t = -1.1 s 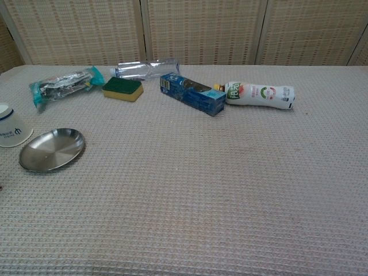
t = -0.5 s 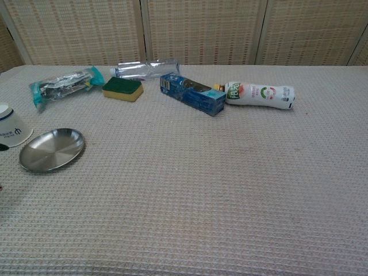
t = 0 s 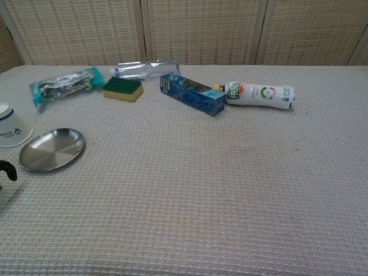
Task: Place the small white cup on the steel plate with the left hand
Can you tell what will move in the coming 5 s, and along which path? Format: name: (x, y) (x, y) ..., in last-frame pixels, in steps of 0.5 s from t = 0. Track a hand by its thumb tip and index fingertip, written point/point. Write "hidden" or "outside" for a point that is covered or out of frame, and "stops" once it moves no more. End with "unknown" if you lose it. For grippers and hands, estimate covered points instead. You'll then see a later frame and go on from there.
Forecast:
small white paper cup: (9, 125) (9, 125) (9, 125) (9, 125) (9, 125) (9, 125) (9, 125) (9, 125) (10, 124) (22, 120) (38, 133)
small white die: (0, 187) (0, 186) (0, 186) (19, 156) (56, 144) (51, 148) (51, 148) (51, 148) (51, 148) (51, 148) hidden
left robot hand: (0, 193)/(14, 179) (0, 191)/(4, 179) (0, 191)/(1, 181) (15, 162)/(22, 150) (53, 149)/(59, 139) (33, 134)/(48, 106) (8, 118)/(26, 76) (3, 123)/(20, 89) (0, 123)/(11, 104) (10, 120)/(24, 97) (27, 134)/(43, 112)

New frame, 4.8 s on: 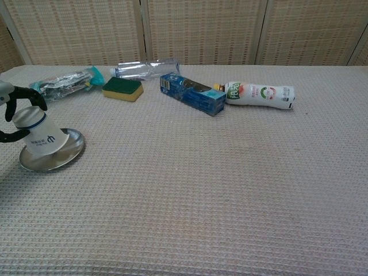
small white paper cup: (41, 131) (33, 135) (37, 143) (23, 136) (19, 136) (20, 137) (23, 139) (13, 129) hidden hidden hidden
round steel plate: (52, 150) (42, 151) (35, 151) (34, 151) (34, 151) (32, 150) stops
left robot hand: (29, 132)/(45, 109) (24, 136)/(40, 116) (30, 143)/(47, 124) (18, 139)/(34, 119) (16, 138)/(32, 120) (18, 137)/(32, 120) (18, 136)/(33, 120) (9, 125)/(16, 107) outside outside outside

